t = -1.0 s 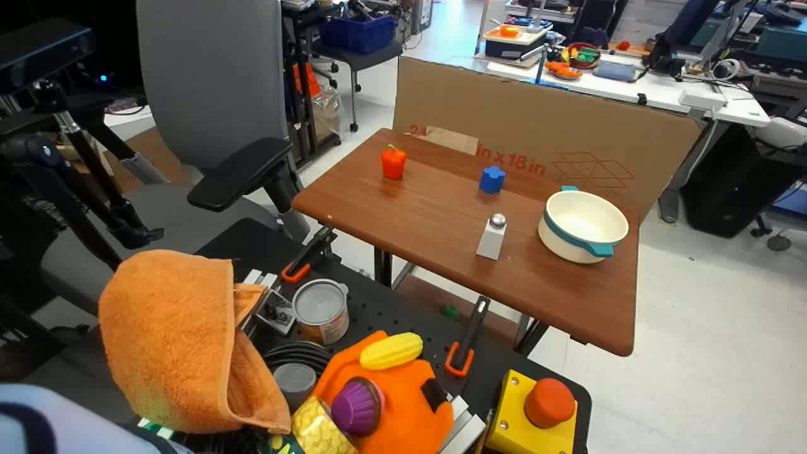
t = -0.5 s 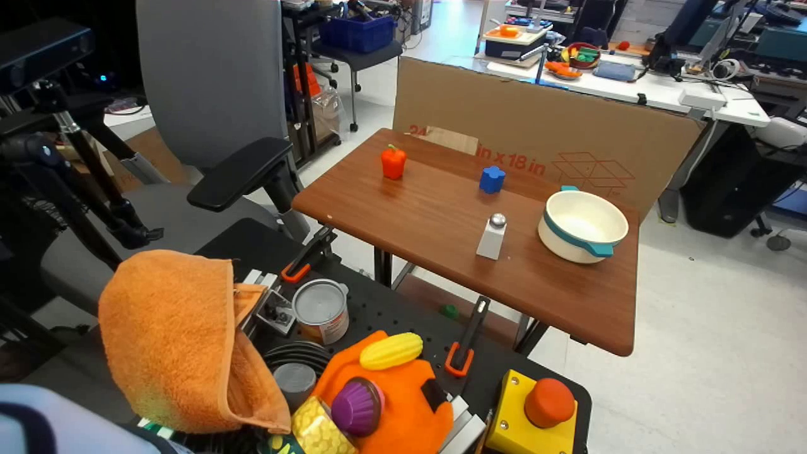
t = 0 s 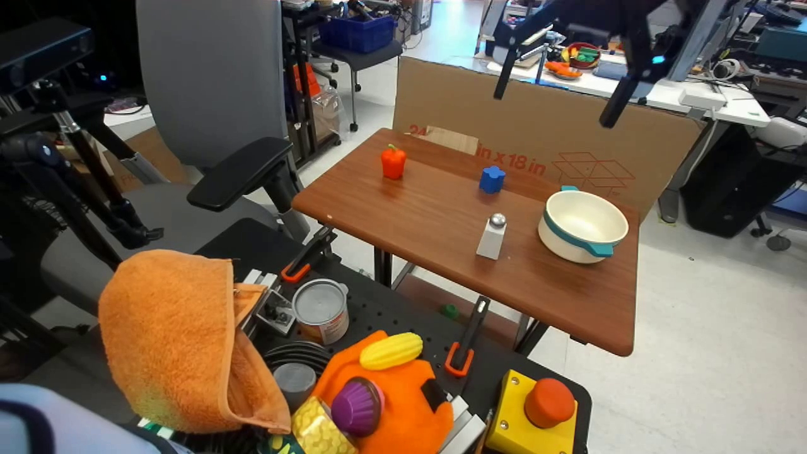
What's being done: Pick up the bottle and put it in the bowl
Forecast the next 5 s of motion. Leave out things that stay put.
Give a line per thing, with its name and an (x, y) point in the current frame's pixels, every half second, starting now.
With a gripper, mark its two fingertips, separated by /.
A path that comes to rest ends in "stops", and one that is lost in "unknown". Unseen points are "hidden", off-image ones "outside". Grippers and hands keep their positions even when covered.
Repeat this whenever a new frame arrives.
white salt shaker with silver cap: (492, 237) (492, 237) (492, 237) (492, 237) (492, 237) (493, 234) (511, 184) (571, 132) (577, 166) (578, 205) (577, 226)
gripper: (604, 126)/(505, 101) (564, 186)/(491, 172) (564, 210)/(498, 201) (539, 218)/(479, 207) (522, 232)/(473, 218) (504, 239)/(484, 233) (521, 190)/(502, 182) (583, 136)/(562, 126) (592, 171)/(573, 161) (585, 217)/(567, 207) (585, 232)/(567, 222)

